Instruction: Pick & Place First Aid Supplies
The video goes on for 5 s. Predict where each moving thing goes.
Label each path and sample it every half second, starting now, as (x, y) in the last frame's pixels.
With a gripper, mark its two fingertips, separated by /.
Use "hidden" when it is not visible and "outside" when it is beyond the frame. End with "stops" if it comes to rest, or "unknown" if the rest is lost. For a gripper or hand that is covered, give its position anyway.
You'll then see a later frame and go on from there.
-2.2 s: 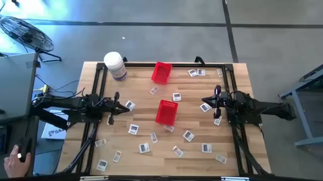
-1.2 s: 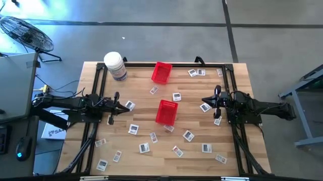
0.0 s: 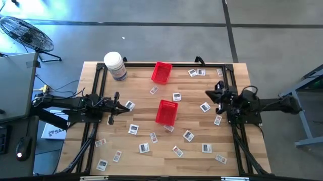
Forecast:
robot's right gripper: (204, 92)/(204, 92) (193, 103)/(193, 103) (203, 113)/(204, 111) (204, 112)/(206, 111) (203, 111)/(206, 110) (204, 113)/(207, 111) (204, 112)/(206, 111) (205, 111)/(205, 111) (203, 107)/(203, 107) (211, 109)/(213, 108) (214, 109)/(217, 108)

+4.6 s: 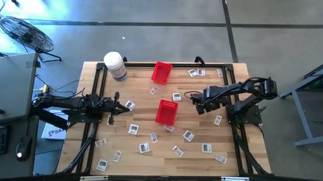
white square first aid packet: hidden hidden hidden hidden (208, 104) hidden hidden hidden hidden (168, 112) (168, 112)
robot's right gripper: (212, 109)/(214, 108) (213, 108)/(217, 107) (210, 107)/(213, 107) (210, 107)/(213, 107) (212, 107)/(212, 107) (210, 102)/(210, 102) (188, 101)/(188, 101) (169, 109)/(169, 109) (171, 109)/(171, 108) (182, 118)/(183, 116) (189, 138)/(191, 136)

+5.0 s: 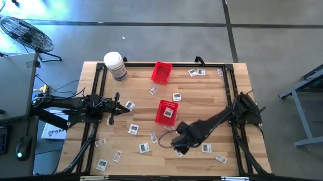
robot's right gripper: (189, 138)/(191, 136) (188, 145)/(189, 143) (193, 142)/(193, 142) (191, 141)/(191, 141) (201, 128)/(202, 128) (192, 132)/(193, 131) (190, 132)/(194, 128) (189, 131)/(195, 128) (192, 132)/(197, 129) (191, 128)/(197, 125) (190, 132)/(195, 130)

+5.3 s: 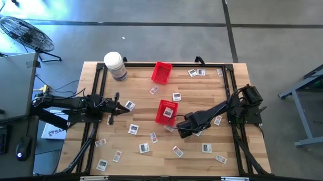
white square first aid packet: (197, 131) (197, 131) (197, 131) hidden hidden hidden (169, 112) stops
robot's right gripper: (191, 133)/(195, 131) (194, 132)/(195, 131) (191, 127)/(191, 127) (164, 111)/(164, 111) (166, 113)/(166, 113) (166, 113)/(168, 111) (197, 134)/(199, 132) (200, 149)/(205, 147) (199, 146)/(205, 146) (199, 148)/(204, 147) (195, 140)/(200, 139)

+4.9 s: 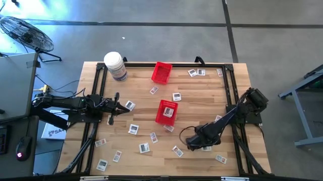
robot's right gripper: (197, 143)/(202, 142) (190, 133)/(195, 131) (192, 132)/(197, 132) (193, 136)/(197, 133) (196, 133)/(198, 130) (197, 131)/(197, 131) (175, 121)/(175, 121) (164, 111)/(164, 111) (169, 112)/(170, 112) (168, 113)/(169, 111) (175, 99)/(177, 96)

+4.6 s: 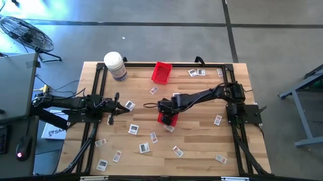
robot's right gripper: (168, 113)/(169, 111) (180, 93)/(182, 90) (186, 80)/(189, 78) (188, 74)/(190, 73) (189, 77)/(192, 76) (193, 79)/(194, 79) (191, 80)/(191, 79) (188, 80)/(188, 80) (188, 79)/(192, 78) (189, 80)/(193, 79) (191, 80)/(192, 80)

